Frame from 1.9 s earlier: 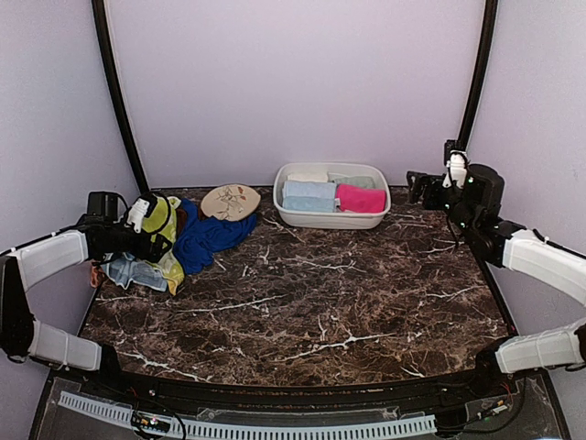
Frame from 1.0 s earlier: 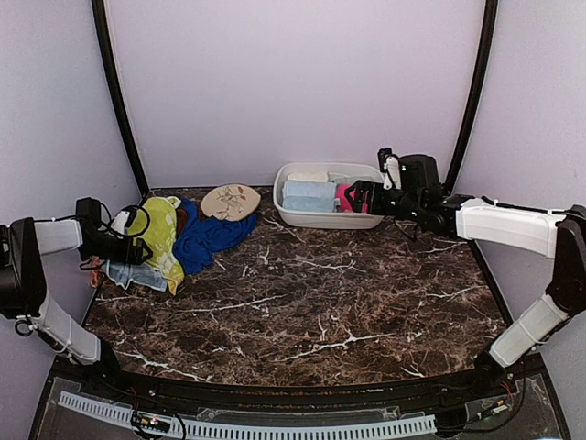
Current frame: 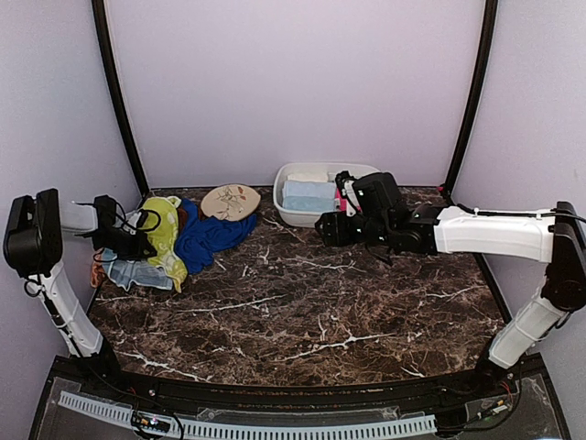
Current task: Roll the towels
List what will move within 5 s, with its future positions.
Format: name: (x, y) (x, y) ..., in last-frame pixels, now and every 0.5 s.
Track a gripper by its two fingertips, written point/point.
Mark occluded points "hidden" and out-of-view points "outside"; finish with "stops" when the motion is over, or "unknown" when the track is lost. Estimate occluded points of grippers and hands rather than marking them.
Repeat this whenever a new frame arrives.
lime green patterned towel: (163, 239) (168, 222) (230, 237) (242, 272) (233, 297) (232, 302) (236, 297) (256, 276) (298, 271) (335, 290) (336, 296)
light blue patterned towel: (135, 267) (136, 255) stops
left gripper: (156, 254)/(157, 251) (154, 207)/(155, 203) (213, 206)/(214, 202) (215, 257)/(217, 253) (184, 299)/(190, 294) (175, 327)/(182, 321) (183, 316)/(187, 311) (196, 280)/(199, 277) (213, 282)/(220, 278) (234, 310)/(245, 305) (269, 299)/(275, 295)
right gripper: (316, 225)/(325, 244) (324, 216)/(333, 236) (340, 202)/(348, 224) (345, 210)/(353, 231) (311, 239)/(322, 258) (273, 261)/(283, 277) (269, 260)/(274, 268) (299, 238)/(302, 242) (330, 233)/(333, 238) (349, 262)/(352, 268) (372, 289)/(380, 303)

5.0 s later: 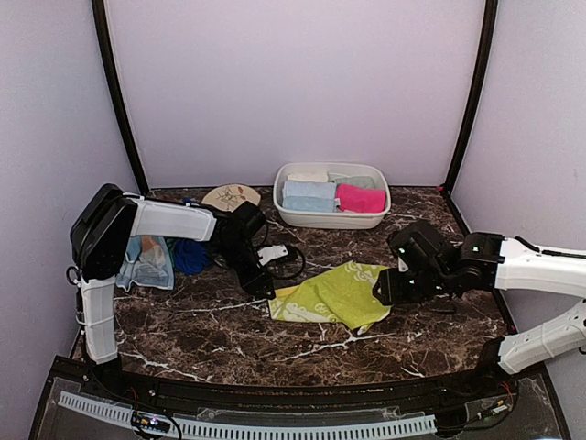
lime green patterned towel: (336, 296) (336, 296) (263, 253) (249, 228) (237, 203) (233, 187) (244, 183) (244, 179) (242, 180) (241, 192) (270, 194)
left gripper: (269, 299)/(276, 295) (270, 290)/(274, 288) (226, 213)/(230, 210) (224, 148)/(227, 146) (222, 84)/(225, 81) (222, 51)/(225, 48) (225, 68)/(228, 64) (224, 65)/(226, 62) (222, 65)/(224, 62) (219, 73)/(222, 70) (243, 90)/(246, 87)
right gripper: (373, 289)/(380, 303) (394, 258)/(398, 271) (362, 245)/(366, 259) (338, 221)/(348, 237) (314, 197)/(331, 215) (287, 200)/(310, 221) (258, 236)/(287, 262) (262, 206)/(292, 235) (260, 184)/(289, 214) (252, 177)/(270, 194) (294, 152)/(296, 156)

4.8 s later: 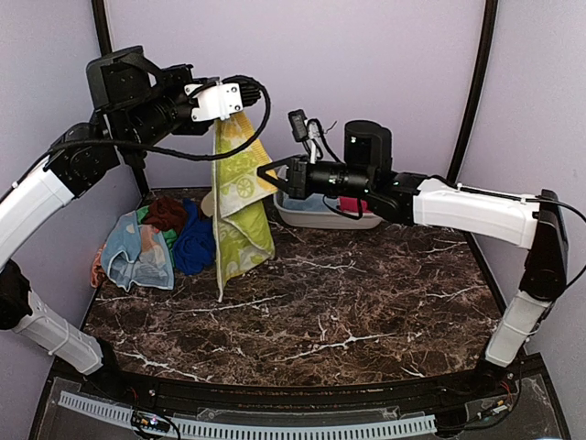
lime green patterned towel: (243, 200) (325, 183) (307, 220) (288, 256) (273, 286) (273, 286) (277, 289) (280, 292) stops
left gripper: (218, 84)/(221, 81) (294, 103)/(297, 99) (254, 166)/(258, 159) (212, 230)/(219, 220) (180, 288)/(189, 277) (194, 312)/(203, 307) (196, 308)/(204, 304) (198, 305)/(206, 301) (199, 301)/(208, 298) stops
right gripper: (257, 170)/(260, 174) (369, 115)/(371, 119) (347, 157)/(351, 162) (323, 199)/(330, 207) (308, 244)/(317, 253) (327, 283)/(333, 290) (333, 272)/(340, 278) (338, 261)/(346, 266) (343, 252)/(351, 256) (342, 256)/(349, 260) (341, 259)/(347, 263)

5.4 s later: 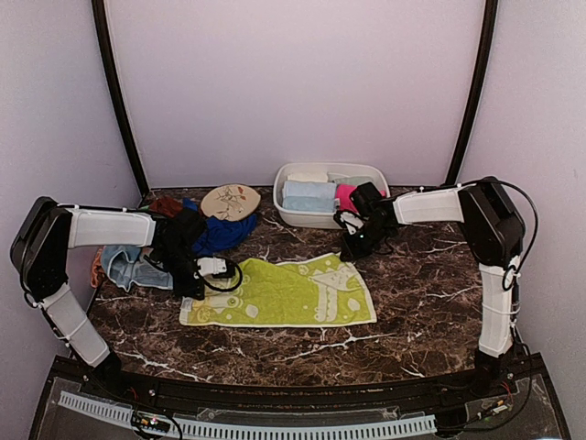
lime green patterned towel: (284, 294) (283, 293) (283, 282) (286, 275) (290, 281) (292, 294) (295, 299) stops
left gripper: (197, 300)/(202, 297) (193, 288)/(198, 285) (193, 267)/(197, 264) (196, 253)/(199, 250) (198, 263)/(201, 259) (195, 288)/(199, 284) (196, 303)/(200, 300) stops
right gripper: (342, 258)/(345, 261) (345, 257)/(349, 260) (360, 248)/(363, 251) (374, 245)/(376, 248) (380, 264)/(383, 268) (381, 297)/(384, 300) (388, 313)/(391, 317) (387, 287)/(393, 301) (383, 313)/(390, 324) (378, 323)/(384, 331) (381, 318)/(386, 324)

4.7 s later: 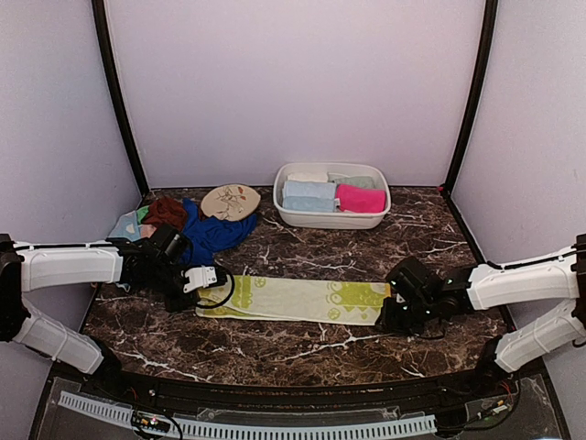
left gripper: (195, 307)/(199, 303) (195, 307)/(199, 303) (195, 307)/(199, 303) (195, 307)/(199, 303) (196, 305)/(200, 302) (199, 286)/(203, 282) (201, 317)/(204, 314) (200, 318)/(203, 314) (194, 313)/(201, 307) (193, 308)/(201, 300) (200, 301)/(209, 293)
right gripper: (375, 325)/(382, 332) (384, 313)/(389, 319) (379, 319)/(385, 325) (377, 320)/(382, 325) (380, 311)/(384, 315) (388, 277)/(391, 281) (393, 307)/(396, 311) (391, 315)/(396, 319) (381, 289)/(390, 295) (371, 274)/(384, 280) (362, 280)/(380, 289)

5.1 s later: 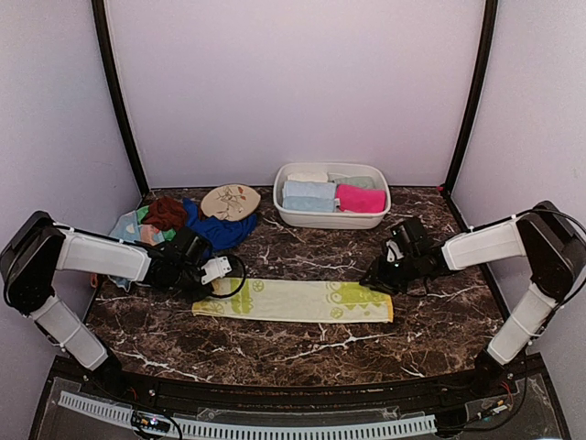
lime green patterned towel: (294, 301) (294, 301) (293, 301) (302, 300) (316, 299) (313, 299) (309, 299) (307, 299) stops
left gripper: (201, 300)/(211, 291) (198, 302)/(207, 295) (193, 318)/(201, 312) (196, 320)/(205, 314) (199, 323)/(210, 316) (195, 320)/(206, 313) (191, 317)/(202, 310) (190, 316)/(201, 309) (190, 315)/(201, 308) (190, 315)/(201, 309) (193, 310)/(203, 304)
right gripper: (360, 282)/(379, 291) (371, 278)/(385, 285) (375, 295)/(384, 300) (380, 291)/(385, 294) (383, 277)/(387, 281) (349, 278)/(353, 281) (314, 279)/(318, 282) (294, 283)/(299, 286) (279, 288)/(284, 290) (259, 286)/(265, 289) (273, 270)/(289, 276)

